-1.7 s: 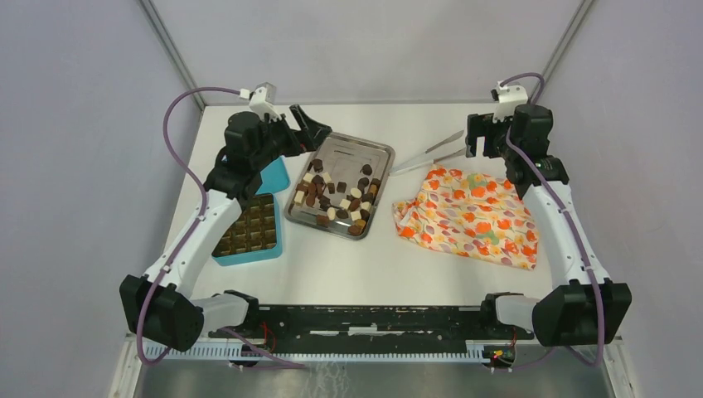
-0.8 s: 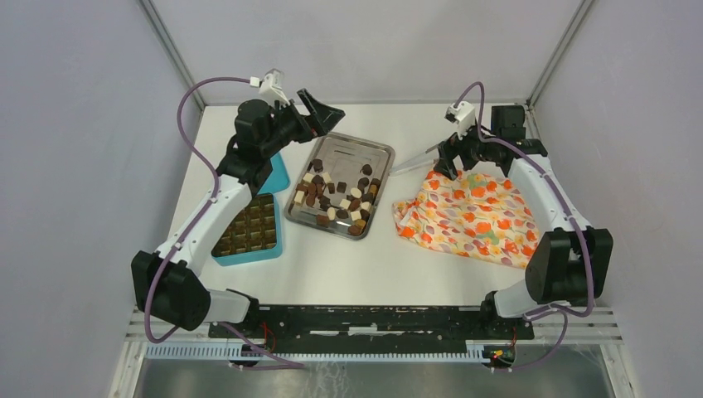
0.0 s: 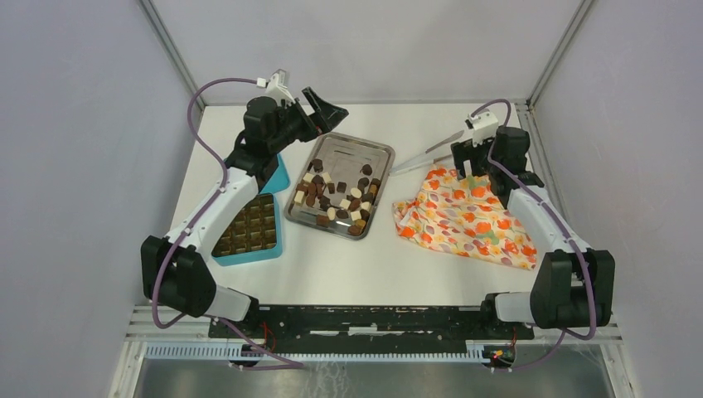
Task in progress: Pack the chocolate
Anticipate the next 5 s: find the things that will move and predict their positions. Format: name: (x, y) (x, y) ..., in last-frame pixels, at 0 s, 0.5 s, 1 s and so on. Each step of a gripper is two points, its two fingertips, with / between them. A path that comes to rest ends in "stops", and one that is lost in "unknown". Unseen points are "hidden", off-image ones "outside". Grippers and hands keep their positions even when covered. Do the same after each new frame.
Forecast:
orange floral cloth: (470, 217) (470, 217) (470, 217) (470, 217) (470, 217) (470, 217) (470, 217) (470, 217) (471, 217) (476, 220) (488, 226)
robot's right gripper: (456, 162)/(485, 151) (452, 165)/(481, 156) (458, 164)/(488, 163) (454, 155)/(469, 160) (445, 145)/(461, 153) (446, 147)/(460, 156) (448, 150)/(459, 157) (456, 150)/(462, 154) (469, 142)/(474, 145) (459, 151)/(466, 154) (455, 152)/(455, 152)

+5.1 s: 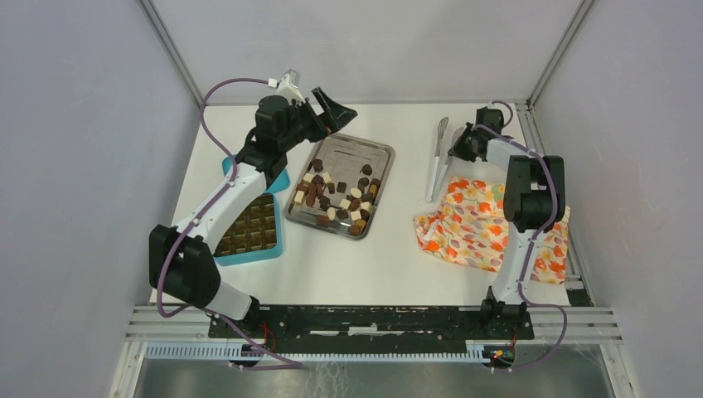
metal tongs with white handle: (442, 158) (438, 135) (435, 118) (433, 120) (430, 122) (427, 128) (428, 132) (431, 130) (428, 131) (421, 131) (421, 128)
robot's left gripper: (336, 122)/(356, 113) (351, 121)/(368, 119) (387, 124)/(395, 133) (421, 131)/(424, 141) (438, 138)/(440, 145) (441, 146)/(441, 146) (437, 145)/(440, 154) (400, 138)/(411, 158) (420, 146)/(429, 163) (429, 139)/(436, 151) (429, 136)/(434, 147)
robot's right gripper: (453, 152)/(453, 152) (439, 138)/(439, 138) (436, 99)/(436, 99) (432, 96)/(432, 96) (420, 104)/(420, 104) (421, 107)/(421, 107) (421, 113)/(421, 113) (425, 110)/(425, 110) (420, 112)/(420, 112) (413, 112)/(413, 112) (413, 108)/(413, 108)

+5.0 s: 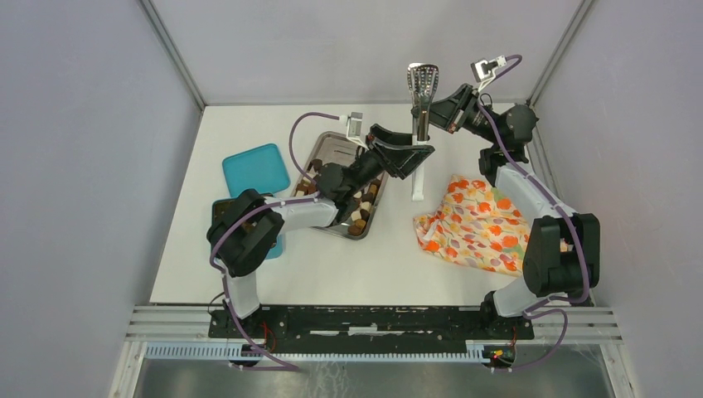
metal tongs with white handle: (421, 128) (421, 126) (420, 126) (420, 126) (416, 126) (413, 126) (387, 119) (347, 138) (324, 172) (324, 179) (346, 147)
robot's left gripper: (429, 136)/(434, 147) (434, 139)/(439, 149) (432, 136)/(439, 145) (431, 135)/(438, 144) (430, 132)/(436, 140) (429, 134)/(432, 137) (401, 128)/(404, 131) (358, 139)/(365, 135) (321, 185)/(331, 183) (319, 187)/(328, 186) (356, 169)/(362, 165)
robot's right gripper: (413, 108)/(413, 108) (414, 107)/(414, 107) (414, 107)/(414, 107) (413, 107)/(413, 107) (414, 105)/(414, 105) (415, 104)/(415, 104) (426, 103)/(428, 98) (432, 115)/(442, 107) (431, 148)/(442, 141) (427, 153)/(438, 146) (404, 149)/(411, 142)

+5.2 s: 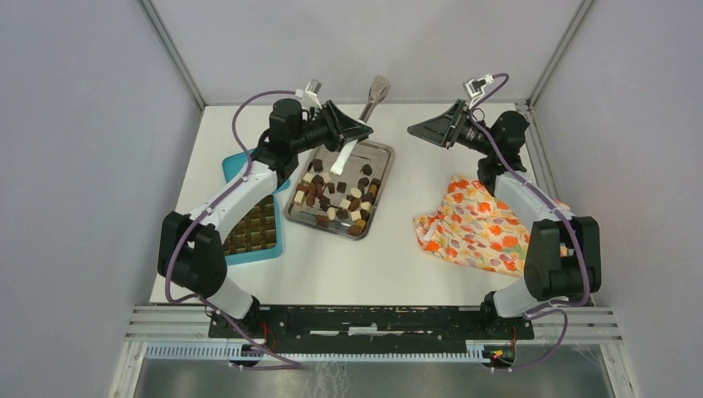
metal tongs with white handle: (361, 123) (384, 112) (393, 111) (395, 113) (395, 114) (395, 112) (395, 110) (369, 120) (335, 132) (310, 166) (303, 174)
robot's left gripper: (369, 135)/(373, 131) (397, 121)/(399, 117) (403, 123)/(405, 119) (404, 125)/(407, 121) (405, 123)/(406, 120) (405, 120)/(407, 118) (403, 123)/(406, 118) (394, 122)/(396, 118) (342, 143)/(348, 137) (310, 176)/(319, 172) (300, 183)/(310, 181)
robot's right gripper: (408, 128)/(411, 130) (401, 103)/(401, 110) (393, 95)/(394, 102) (392, 96)/(392, 100) (393, 96)/(392, 99) (393, 93)/(392, 101) (412, 93)/(411, 99) (437, 102)/(436, 104) (428, 134)/(440, 128) (427, 160)/(441, 152) (426, 170)/(440, 163)

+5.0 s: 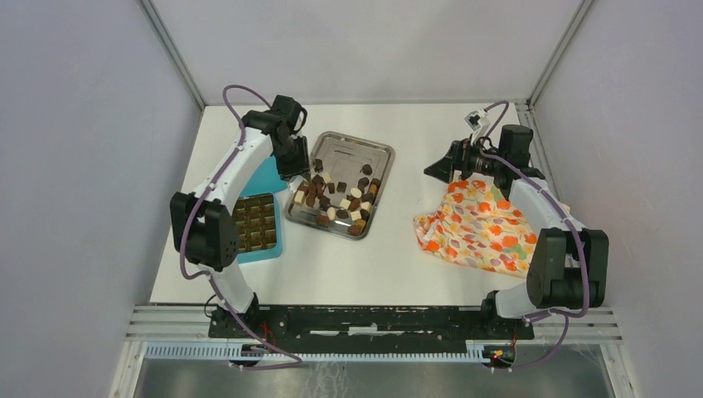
metal tongs with white handle: (302, 175) (305, 173) (308, 173) (310, 173) (311, 172) (310, 170) (292, 168) (282, 186) (272, 203) (266, 215) (267, 215)
robot's left gripper: (301, 183)/(310, 181) (303, 179)/(315, 177) (305, 179)/(317, 177) (306, 178)/(318, 177) (308, 179)/(319, 177) (310, 176)/(320, 175) (289, 176)/(300, 175) (260, 211)/(272, 209) (260, 219)/(272, 217) stops

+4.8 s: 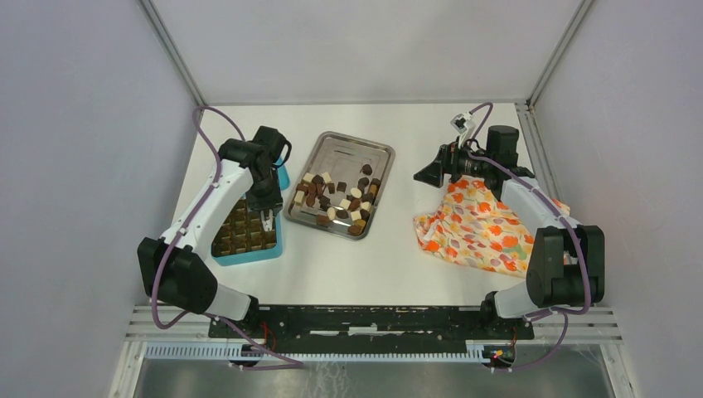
metal tongs with white handle: (267, 215) (266, 215) (266, 215) (270, 203) (305, 193) (312, 196) (313, 199) (314, 200) (315, 201) (306, 199) (294, 196)
robot's left gripper: (262, 216)/(274, 214) (261, 218)/(273, 216) (259, 218)/(274, 216) (267, 204)/(279, 201) (306, 195)/(316, 193) (311, 202)/(321, 201) (309, 203)/(320, 203) (310, 204)/(321, 204) (311, 207)/(321, 206) (313, 208)/(320, 208) (307, 200)/(314, 200)

